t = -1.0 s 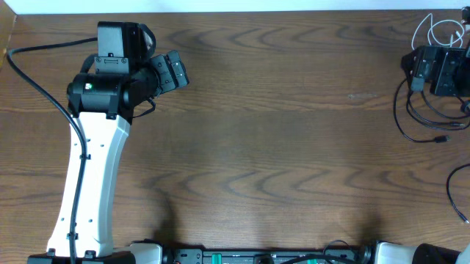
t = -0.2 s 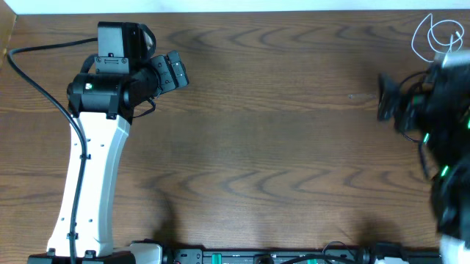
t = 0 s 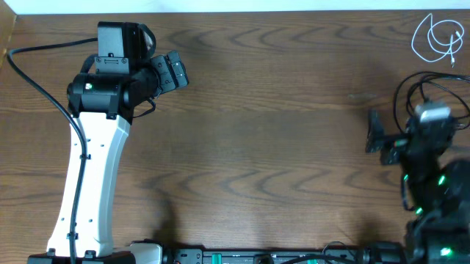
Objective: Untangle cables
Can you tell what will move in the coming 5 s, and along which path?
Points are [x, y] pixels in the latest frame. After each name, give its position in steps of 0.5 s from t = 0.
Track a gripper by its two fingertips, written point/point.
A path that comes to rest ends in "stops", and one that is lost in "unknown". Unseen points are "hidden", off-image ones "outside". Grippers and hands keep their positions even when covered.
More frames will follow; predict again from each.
robot's left gripper: [148, 81]/[183, 69] [148, 81]/[184, 69] [148, 81]/[184, 69] [148, 81]/[184, 69] [147, 81]/[183, 69] [135, 79]/[174, 67] [132, 94]/[171, 89] [138, 130]/[177, 130] [138, 141]/[177, 141] [141, 146]/[179, 147] [143, 149]/[180, 150]
robot's right gripper: [368, 110]/[420, 101] [353, 142]/[399, 135] [346, 150]/[388, 143] stops

